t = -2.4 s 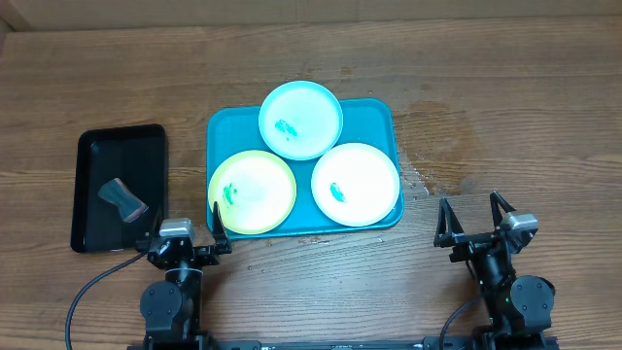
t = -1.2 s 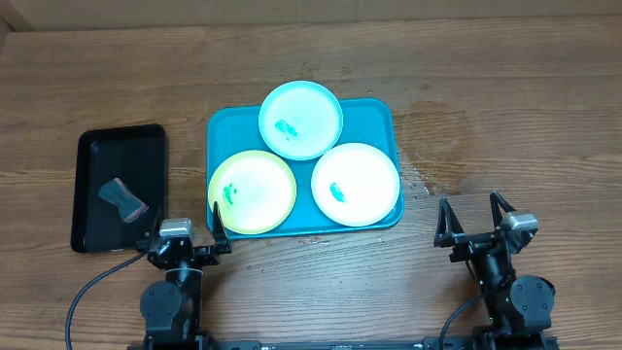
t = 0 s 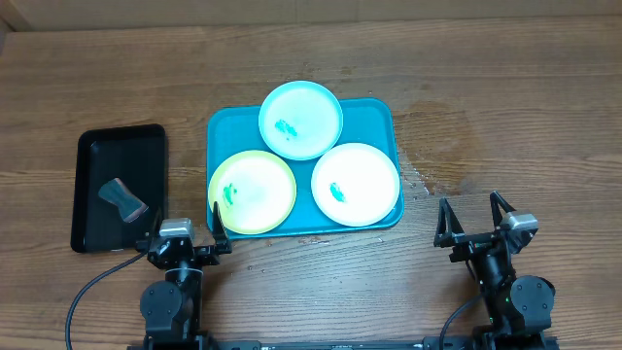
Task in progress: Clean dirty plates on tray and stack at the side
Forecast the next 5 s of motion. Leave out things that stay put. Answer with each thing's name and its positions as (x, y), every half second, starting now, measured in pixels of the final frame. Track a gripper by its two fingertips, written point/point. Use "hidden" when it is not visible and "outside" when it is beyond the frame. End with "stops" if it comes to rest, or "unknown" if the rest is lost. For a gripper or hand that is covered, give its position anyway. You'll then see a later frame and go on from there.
robot's left gripper: (161, 209)/(214, 203) (161, 209)/(214, 203) (161, 209)/(214, 203) (141, 198)/(208, 213) (140, 123)/(206, 131) (106, 104)/(154, 82) (103, 177)/(140, 146) (98, 208)/(133, 177) (107, 209)/(138, 179) (116, 201)/(119, 197) (130, 217)/(152, 190)

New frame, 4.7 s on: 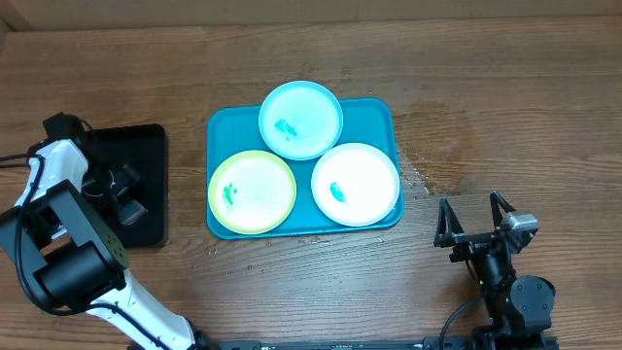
dark sponge: (123, 201) (124, 201) (127, 197) (127, 201) (127, 202) (132, 191) (141, 173) (129, 156) (248, 173) (261, 197) (261, 196)
robot's left gripper: (109, 219)/(139, 188) (141, 204)/(144, 201) (111, 216)/(141, 183) (116, 210)/(129, 196) (126, 210)/(134, 202) (111, 184)/(111, 184) (148, 178)/(149, 178) (136, 156)/(136, 156) (254, 180)/(254, 180) (250, 199)/(273, 193) (183, 129)/(229, 111)

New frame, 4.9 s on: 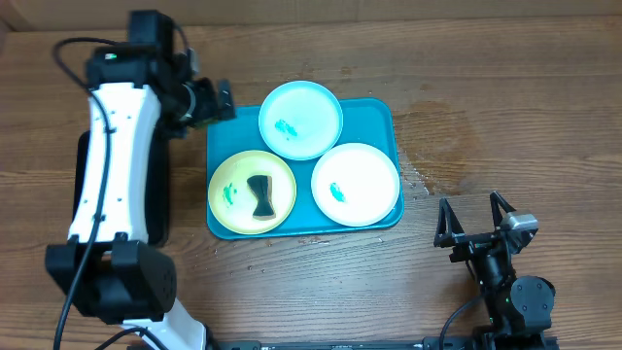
robot's left gripper: (191, 130)/(237, 113) (183, 131)/(230, 112) (186, 131)/(232, 112) (187, 130)/(233, 112) (187, 130)/(233, 111) (187, 130)/(232, 111) (205, 147)/(225, 140) (241, 189)/(264, 181) (250, 198)/(271, 190) (250, 195)/(268, 189) (255, 198)/(263, 196)
robot's right gripper: (443, 199)/(490, 194) (453, 221)/(484, 187) (442, 172)/(481, 160) (305, 166)/(345, 159) (277, 177)/(298, 172) (283, 183)/(302, 179) (293, 184)/(295, 184) stops

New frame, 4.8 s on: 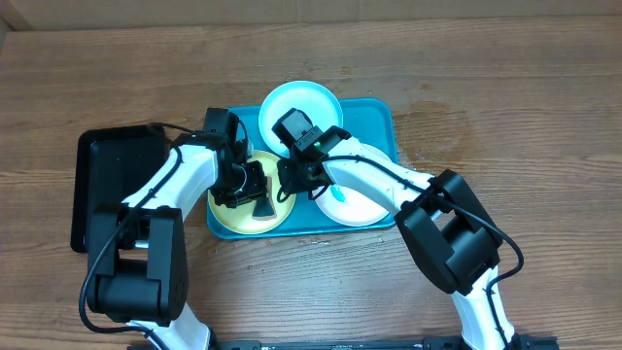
dark sponge: (261, 196) (248, 203) (244, 179) (234, 182) (224, 192) (240, 175) (235, 202) (188, 181) (138, 173) (103, 187) (105, 186)
yellow plate: (252, 192) (252, 192) (252, 192) (251, 193) (251, 193) (253, 193) (253, 193) (254, 179) (252, 149) (249, 122) (258, 124)
robot's left gripper: (253, 199)/(267, 194) (241, 201)/(241, 201) (219, 176)/(220, 176) (250, 176)/(250, 176) (208, 197)/(209, 197) (243, 162)/(244, 162) (237, 207)/(237, 207) (187, 173)/(187, 173) (103, 176)/(104, 176) (93, 182)/(94, 181) (95, 181)/(95, 180)
robot's right gripper: (294, 184)/(294, 184) (294, 184)/(294, 184) (295, 184)/(295, 184) (295, 184)/(295, 184) (292, 185)/(292, 185) (296, 184)/(296, 184) (296, 183)/(296, 183) (297, 182)/(297, 182) (298, 125)/(298, 125) (279, 112)/(279, 112) (290, 112)/(290, 112)

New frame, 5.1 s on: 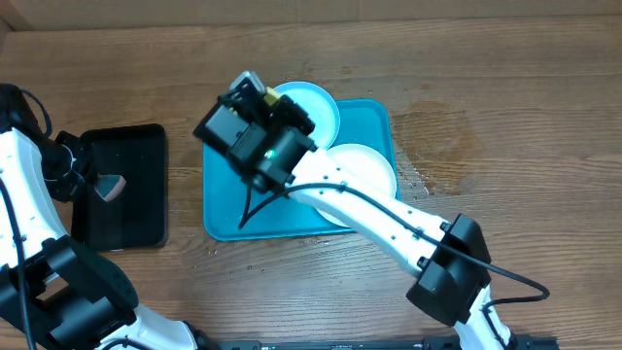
dark sponge: (105, 186) (105, 186) (105, 184) (108, 182) (117, 176) (130, 168) (133, 164) (132, 163) (132, 164) (156, 156) (220, 160)
yellow plate: (260, 124) (246, 154) (369, 139) (452, 138) (456, 143) stops
light blue plate: (297, 121) (297, 121) (297, 121) (297, 121) (297, 121) (297, 121) (282, 140) (259, 164) (259, 164) (255, 168) (254, 166)
robot's left gripper: (95, 180)/(96, 180) (96, 180)/(96, 180) (96, 180)/(96, 180) (99, 175)/(100, 175) (109, 169)/(109, 168) (124, 161)/(124, 160) (124, 157)/(124, 157) (124, 156)/(124, 156) (124, 157)/(124, 157) (143, 151)/(143, 150) (221, 148)/(221, 148)
robot's right gripper: (296, 110)/(297, 110) (287, 124)/(287, 124) (430, 106)/(430, 106) (492, 146)/(500, 149) (423, 107)/(448, 113) (317, 112)/(345, 104) (324, 119)/(324, 119) (282, 132)/(300, 122) (279, 142)/(295, 131) (293, 156)/(294, 156) (298, 162)/(298, 162)

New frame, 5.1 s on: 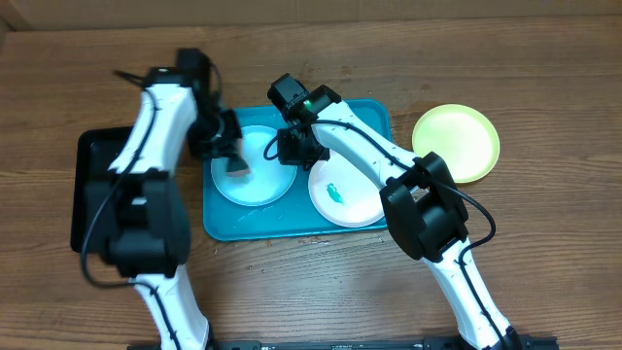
dark sponge: (235, 161) (262, 162) (222, 168) (249, 156) (244, 168) (202, 171) (122, 155) (106, 165) (102, 170) stops
light blue plate: (254, 165) (257, 162) (249, 162) (250, 162) (249, 163) (247, 161) (252, 147) (248, 130) (272, 130) (370, 119) (455, 135)
robot's left gripper: (234, 153)/(234, 153) (264, 156)/(265, 156) (212, 163)/(213, 163) (247, 146)/(247, 146) (241, 163)/(242, 163) (194, 165)/(194, 165) (114, 143)/(114, 143) (91, 166)/(92, 165) stops
robot's right gripper: (298, 162)/(298, 162) (300, 160)/(300, 160) (294, 160)/(294, 160) (295, 161)/(295, 161) (295, 161)/(295, 161) (293, 161)/(293, 161) (293, 128)/(293, 128) (253, 111)/(253, 111) (264, 128)/(264, 128) (419, 89)/(419, 89) (507, 144)/(507, 144)

